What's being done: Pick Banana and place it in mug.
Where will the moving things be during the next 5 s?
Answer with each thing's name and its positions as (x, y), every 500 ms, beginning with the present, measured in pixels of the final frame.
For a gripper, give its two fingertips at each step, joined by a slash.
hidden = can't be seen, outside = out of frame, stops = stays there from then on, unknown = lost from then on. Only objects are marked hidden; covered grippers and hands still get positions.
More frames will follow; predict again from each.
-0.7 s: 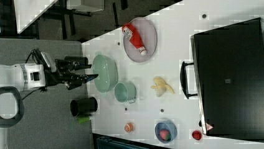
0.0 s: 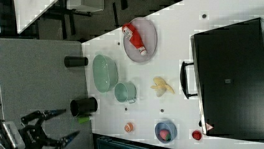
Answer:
yellow peeled toy banana: (162, 86) (162, 86) (161, 87) (160, 87) (160, 87) (148, 89) (126, 93) (109, 100) (92, 108) (104, 102) (116, 96)
black robot gripper: (66, 110)/(80, 132) (111, 101)/(124, 114) (142, 94)/(153, 102) (149, 91)/(158, 96) (157, 89)/(162, 91) (150, 90)/(154, 90) (128, 94)/(132, 95) (111, 102)/(115, 103) (94, 110)/(98, 112) (102, 104)/(108, 107) (111, 98)/(118, 103)

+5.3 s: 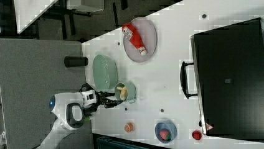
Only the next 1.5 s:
black robot gripper: (115, 94)/(123, 101) (102, 88)/(110, 101) (88, 83)/(93, 101) (77, 79)/(81, 102)

